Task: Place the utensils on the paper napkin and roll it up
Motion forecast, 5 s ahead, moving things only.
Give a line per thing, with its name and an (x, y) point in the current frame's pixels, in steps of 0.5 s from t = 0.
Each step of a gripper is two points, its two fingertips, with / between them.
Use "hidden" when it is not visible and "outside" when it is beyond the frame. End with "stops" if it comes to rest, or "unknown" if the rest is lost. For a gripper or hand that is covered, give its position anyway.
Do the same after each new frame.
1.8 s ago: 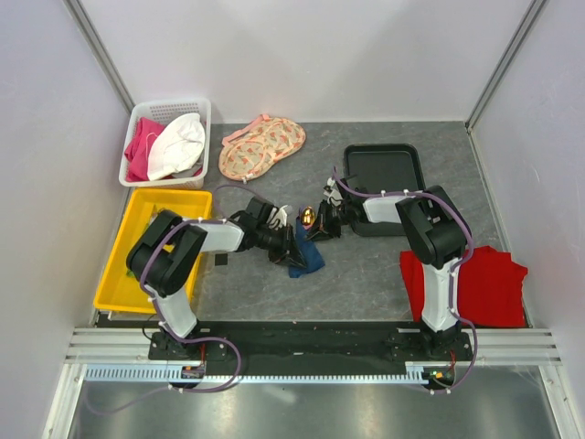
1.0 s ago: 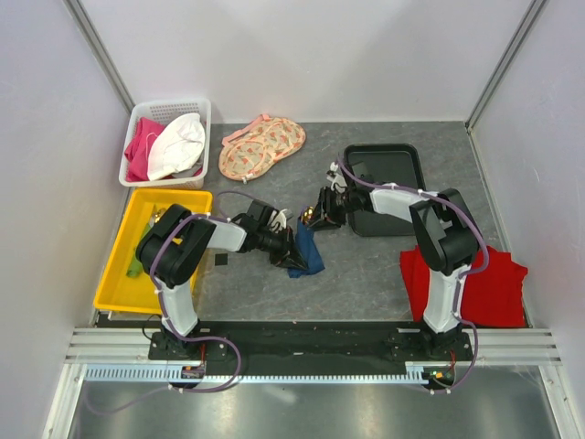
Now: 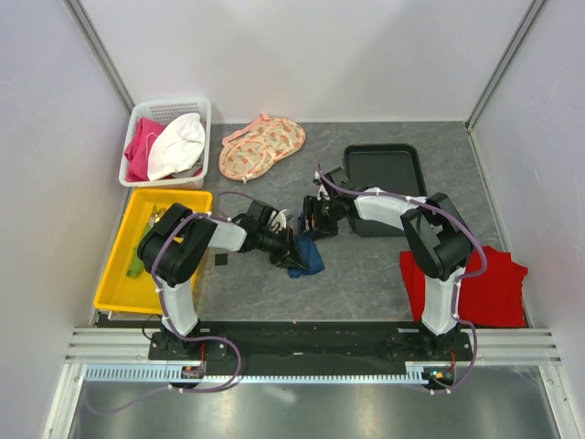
blue napkin roll with fork and spoon: (306, 245) (305, 244) (305, 243) (305, 242) (303, 240) (301, 240) (300, 239) (298, 232) (296, 224) (295, 218) (294, 213)
robot's left gripper: (307, 268)/(308, 268) (307, 268)/(307, 268) (301, 263)/(308, 259) (278, 247)/(288, 240) (282, 242)/(293, 234) (286, 241)/(297, 233) (287, 241)/(298, 232) (290, 240)/(297, 229) (295, 227)/(297, 215) (298, 218)/(297, 212) (297, 213)/(297, 213)
robot's right gripper: (298, 237)/(313, 239) (306, 238)/(306, 238) (305, 236)/(305, 236) (307, 233)/(307, 233) (305, 230)/(305, 230) (304, 230)/(304, 230) (302, 230)/(302, 230) (300, 221)/(300, 221) (297, 210)/(297, 210) (295, 207)/(295, 207) (293, 203)/(293, 203)

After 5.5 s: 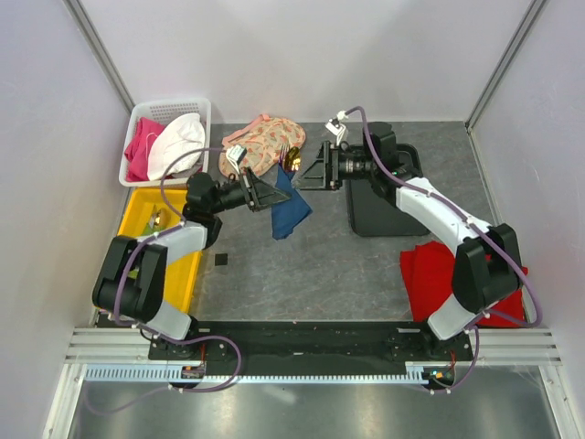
blue napkin roll with fork and spoon: (289, 195) (275, 168) (270, 160) (271, 155) (272, 155) (273, 156) (274, 157) (276, 160) (277, 158) stops
robot's left gripper: (290, 195)/(290, 195) (274, 164)/(274, 164) (274, 161)/(274, 161) (276, 156)/(276, 156) (278, 157)/(278, 157) (279, 157)/(279, 157) (280, 159)/(280, 159) (282, 163)/(282, 163) (280, 164)/(282, 164) (258, 161)/(263, 160) (267, 181)/(269, 180)
robot's right gripper: (294, 185)/(301, 187) (294, 173)/(299, 171) (268, 185)/(283, 178) (261, 182)/(274, 175) (265, 179)/(271, 178) (266, 178)/(271, 178) (267, 179)/(274, 178) (269, 180)/(270, 180) (270, 182)/(270, 182) (274, 177)/(274, 177) (273, 175)/(273, 175)

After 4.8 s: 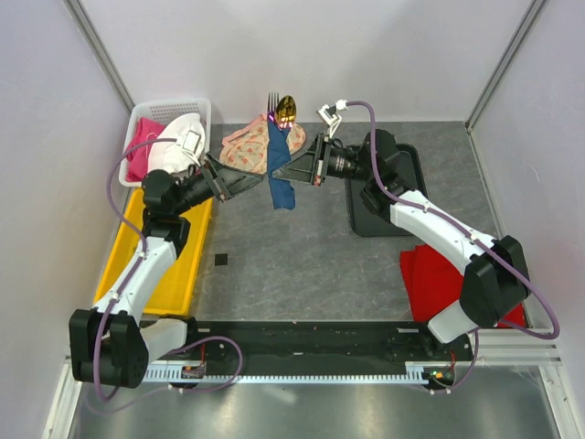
blue napkin roll with fork and spoon: (281, 154) (278, 155) (277, 158) (277, 160) (276, 162) (276, 169) (277, 176) (266, 178) (228, 172) (179, 177) (169, 212)
robot's left gripper: (258, 179)/(262, 176) (272, 180)/(271, 182) (275, 185)/(273, 186) (275, 187)/(275, 187) (275, 189)/(275, 189) (274, 200)/(274, 200) (274, 205)/(274, 205) (265, 206)/(265, 206) (226, 202)/(226, 202) (173, 201)/(173, 201) (159, 235)/(159, 235)
robot's right gripper: (274, 174)/(274, 174) (272, 177)/(272, 177) (271, 179)/(271, 179) (270, 182)/(270, 182) (270, 182)/(270, 182) (267, 186)/(268, 185) (268, 185)/(268, 185) (265, 185)/(269, 180) (268, 184)/(275, 179) stops

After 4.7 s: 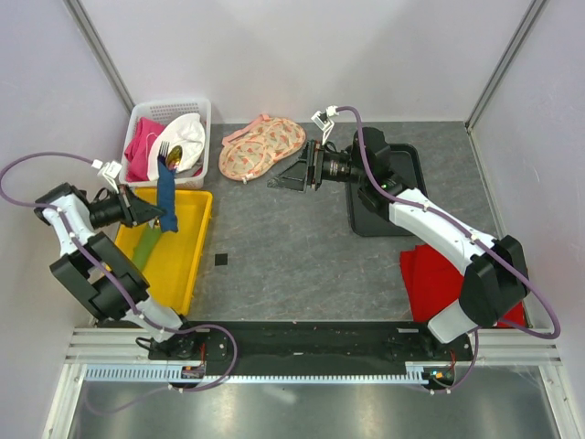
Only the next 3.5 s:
blue napkin roll with fork and spoon: (167, 188) (170, 226) (176, 244) (183, 249) stops
robot's left gripper: (165, 210)/(165, 210) (161, 247)/(161, 247) (169, 263)/(169, 263) (177, 266)/(177, 266) (182, 264)/(182, 263) (167, 262)/(177, 257) (153, 233)/(178, 236) (220, 189)/(242, 205)
robot's right gripper: (269, 183)/(277, 178) (269, 184)/(277, 180) (269, 186)/(277, 182) (269, 187)/(277, 184) (268, 188)/(277, 184) (268, 188)/(277, 185) (272, 190)/(282, 185) (321, 191)/(342, 182)

